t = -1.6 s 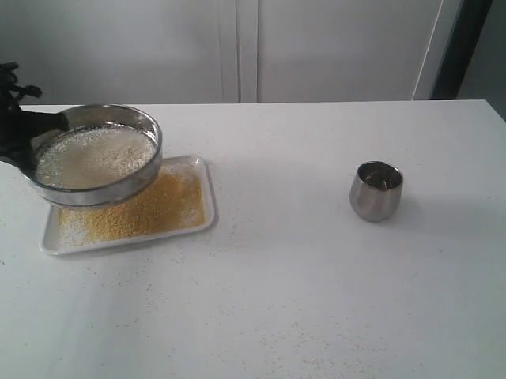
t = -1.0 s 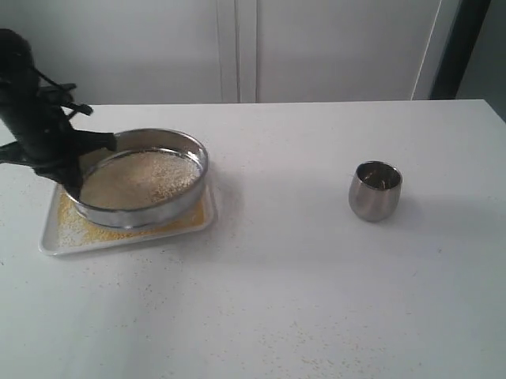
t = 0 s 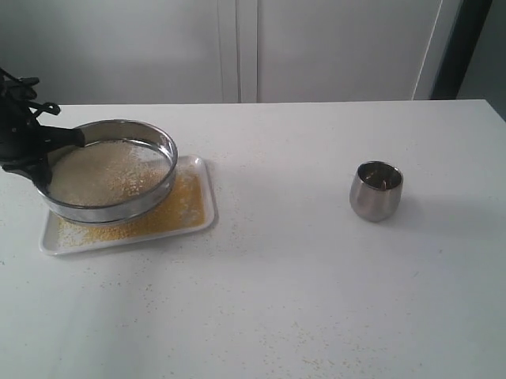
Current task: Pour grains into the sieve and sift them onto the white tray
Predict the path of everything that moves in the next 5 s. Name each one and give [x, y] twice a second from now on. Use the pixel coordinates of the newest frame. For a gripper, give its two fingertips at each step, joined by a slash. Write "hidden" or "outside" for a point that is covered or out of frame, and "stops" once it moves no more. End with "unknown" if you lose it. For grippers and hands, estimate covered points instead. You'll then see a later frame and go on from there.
round metal sieve: [107, 171] [103, 166] [93, 166] [97, 195] [137, 237] [178, 267] [196, 286] [199, 289] [201, 288] [203, 292] [205, 292]
robot's left gripper: [40, 173]/[48, 171] [40, 171]/[48, 169] [25, 157]/[34, 155] [3, 185]/[12, 182] [70, 220]/[79, 219] [124, 236]/[133, 237] [138, 258]/[145, 258] [141, 255]/[148, 255] [142, 257]/[149, 258] [143, 261]/[151, 261] [138, 263]/[157, 264]

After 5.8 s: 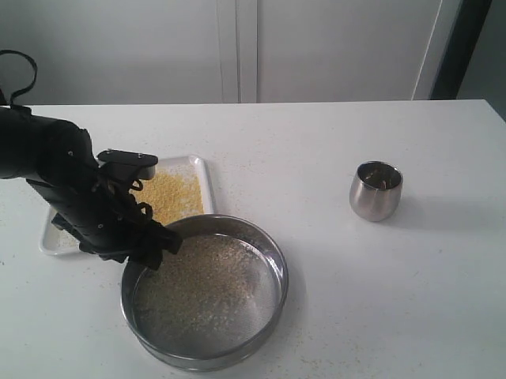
robot's left gripper: [126, 253]/[166, 255] [122, 248]/[148, 249] [120, 241]/[123, 241] [16, 225]/[20, 225] outside outside outside outside outside outside outside

